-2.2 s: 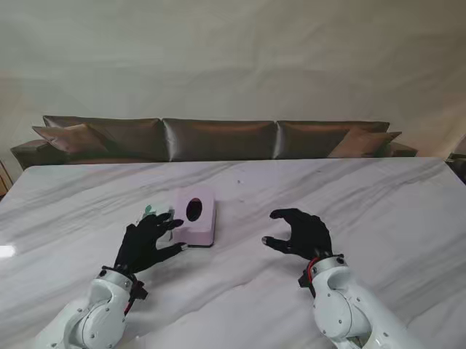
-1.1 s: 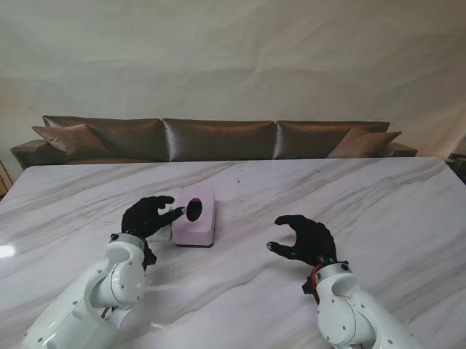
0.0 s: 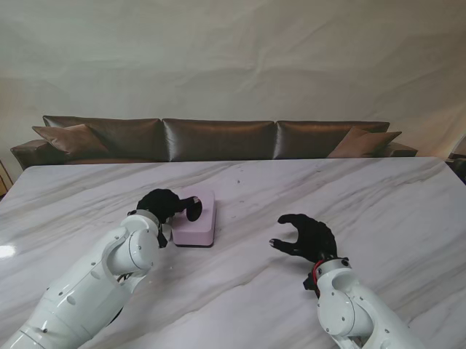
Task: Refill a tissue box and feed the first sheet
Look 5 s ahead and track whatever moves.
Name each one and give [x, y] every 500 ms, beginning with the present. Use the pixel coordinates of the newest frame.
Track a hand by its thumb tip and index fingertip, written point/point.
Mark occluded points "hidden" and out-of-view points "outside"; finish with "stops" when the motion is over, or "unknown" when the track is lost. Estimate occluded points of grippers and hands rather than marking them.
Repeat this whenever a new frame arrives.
pink tissue box cover: [195, 217] [195, 217] [195, 217] [195, 217] [202, 219] [215, 223] [226, 227] [227, 227] [229, 226] [244, 228] [258, 233]
black tissue box base: [196, 224] [196, 224] [196, 224] [196, 224] [203, 226] [215, 230] [226, 234] [227, 234] [229, 234] [244, 236] [257, 241]
left robot hand: [198, 199]/[183, 207] [213, 198]/[201, 208] [221, 198]/[207, 209] [221, 196]/[206, 208] [227, 196]/[213, 208] [240, 198]/[230, 211] [246, 200]/[237, 210] [222, 192]/[207, 204] [224, 193]/[211, 209] [244, 190]/[234, 204] [264, 193]/[259, 207]
right robot hand: [270, 242]/[278, 220] [271, 243]/[280, 221] [273, 244]/[281, 223] [273, 245]/[282, 224] [274, 246]/[282, 225] [275, 246]/[283, 226] [275, 247]/[284, 227] [276, 248]/[284, 228] [277, 249]/[286, 230] [277, 253]/[286, 233] [277, 257]/[287, 238]

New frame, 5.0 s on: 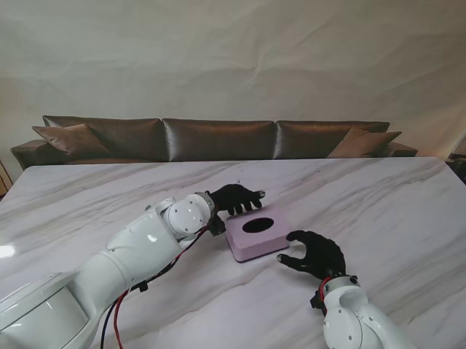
pink tissue box cover: [258, 233] [264, 235] [270, 236] [272, 236] [264, 229] [260, 224] stops
black tissue box base: [257, 241] [263, 242] [270, 243] [271, 244] [264, 236] [259, 232] stops
left robot hand: [264, 193]/[259, 207] [265, 195]/[260, 205] [266, 196]/[261, 204] [243, 197]/[238, 204] [222, 204]/[216, 209] [217, 204]/[210, 209] [236, 198]/[229, 203] [261, 190]/[254, 196] [274, 192]/[268, 198] [281, 200]/[273, 207] [280, 209]/[271, 213]
right robot hand: [277, 257]/[287, 238] [277, 262]/[287, 243] [276, 267]/[286, 248] [254, 277]/[263, 261] [232, 264]/[238, 249] [234, 252]/[241, 236] [260, 251]/[269, 235] [278, 252]/[287, 237] [282, 254]/[291, 240] stops

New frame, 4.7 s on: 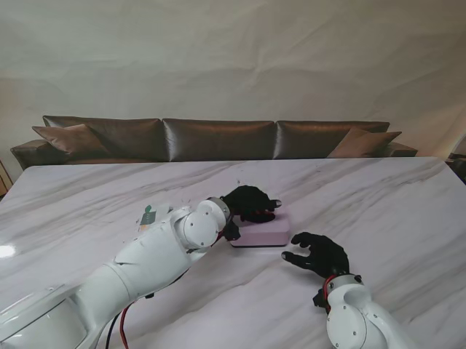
pink tissue box cover: [260, 224] [257, 221] [257, 222] [257, 222] [253, 214] [247, 208] [238, 204] [229, 211] [227, 213] [231, 217] [234, 221]
black tissue box base: [259, 232] [257, 230] [256, 230] [256, 230] [254, 223] [252, 215] [249, 208] [241, 214] [242, 214] [246, 217] [250, 221]
left robot hand: [280, 203]/[272, 210] [279, 214]/[270, 215] [278, 226]/[272, 215] [271, 233]/[272, 215] [264, 228]/[266, 205] [255, 221]/[253, 196] [242, 214]/[236, 189] [230, 219]/[224, 198] [226, 218]/[219, 201] [230, 222]/[222, 204] [235, 226]/[226, 208]
right robot hand: [282, 254]/[292, 241] [281, 256]/[291, 242] [280, 257]/[290, 243] [279, 255]/[289, 242] [278, 254]/[288, 239] [267, 245]/[281, 227] [250, 231]/[270, 207] [234, 223]/[254, 196] [230, 222]/[248, 195] [235, 221]/[250, 196] [238, 221]/[253, 199]

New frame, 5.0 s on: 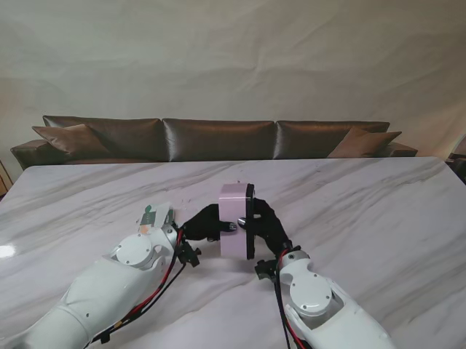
pink tissue box cover: [234, 221] [234, 226] [234, 230] [233, 231] [232, 230] [230, 233] [228, 235] [229, 235] stops
black tissue box base: [250, 221] [250, 228] [250, 233] [250, 234] [248, 234] [247, 236] [245, 238] [246, 237] [248, 236] stops
left robot hand: [235, 226]/[226, 208] [237, 231]/[225, 210] [238, 234]/[224, 212] [239, 234]/[224, 212] [238, 234]/[224, 212] [235, 237]/[222, 214] [233, 240]/[220, 216] [234, 241]/[222, 217] [236, 242]/[222, 217] stops
right robot hand: [238, 221]/[253, 199] [236, 234]/[254, 206] [235, 244]/[254, 212] [233, 234]/[254, 215] [237, 226]/[253, 217] [231, 229]/[251, 217] [224, 232]/[248, 218] [224, 231]/[248, 218] [224, 230]/[249, 217] stops

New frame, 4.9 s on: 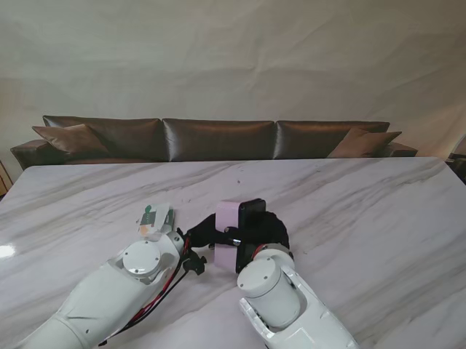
pink tissue box cover: [232, 234] [232, 234] [231, 232] [231, 230] [230, 229] [229, 229] [230, 229] [232, 229] [232, 229] [226, 223] [220, 217]
black tissue box base: [250, 235] [250, 234] [250, 233] [250, 231] [249, 231] [248, 230] [249, 231] [250, 231] [250, 232] [257, 234] [266, 239]
left robot hand: [238, 242]/[223, 217] [238, 242]/[222, 216] [238, 240]/[222, 215] [238, 239]/[221, 213] [237, 238]/[221, 213] [237, 238]/[220, 213] [238, 238]/[221, 213] [239, 238]/[222, 212] [238, 238]/[223, 212] [235, 232]/[217, 209] [231, 227]/[212, 205]
right robot hand: [225, 230]/[251, 215] [224, 229]/[251, 215] [224, 228]/[250, 214] [224, 227]/[250, 213] [223, 227]/[249, 212] [222, 227]/[249, 211] [223, 227]/[250, 211] [225, 227]/[252, 211] [227, 227]/[254, 212] [234, 232]/[258, 214] [242, 242]/[266, 220]

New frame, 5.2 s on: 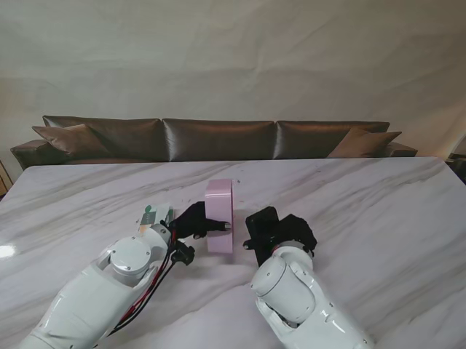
pink tissue box cover: [219, 216] [217, 215] [216, 216] [215, 216] [215, 216] [216, 215] [219, 211] [225, 205] [236, 202] [238, 199] [240, 197]
black tissue box base: [269, 241] [285, 248] [297, 260] [305, 266] [315, 272] [316, 281] stops
left robot hand: [230, 226]/[211, 204] [228, 226]/[209, 204] [226, 227]/[208, 205] [226, 227]/[208, 205] [226, 226]/[208, 204] [227, 226]/[208, 204] [230, 221]/[210, 200] [237, 216]/[215, 195] [247, 213]/[225, 194] [250, 210]/[226, 192] [252, 210]/[228, 193]
right robot hand: [244, 246]/[269, 223] [262, 261]/[285, 229] [280, 277]/[297, 238] [289, 287]/[302, 245] [300, 286]/[308, 246] [300, 293]/[307, 242] [286, 272]/[297, 222] [261, 254]/[278, 211] [237, 251]/[259, 210] [228, 242]/[254, 205] [226, 233]/[254, 201]

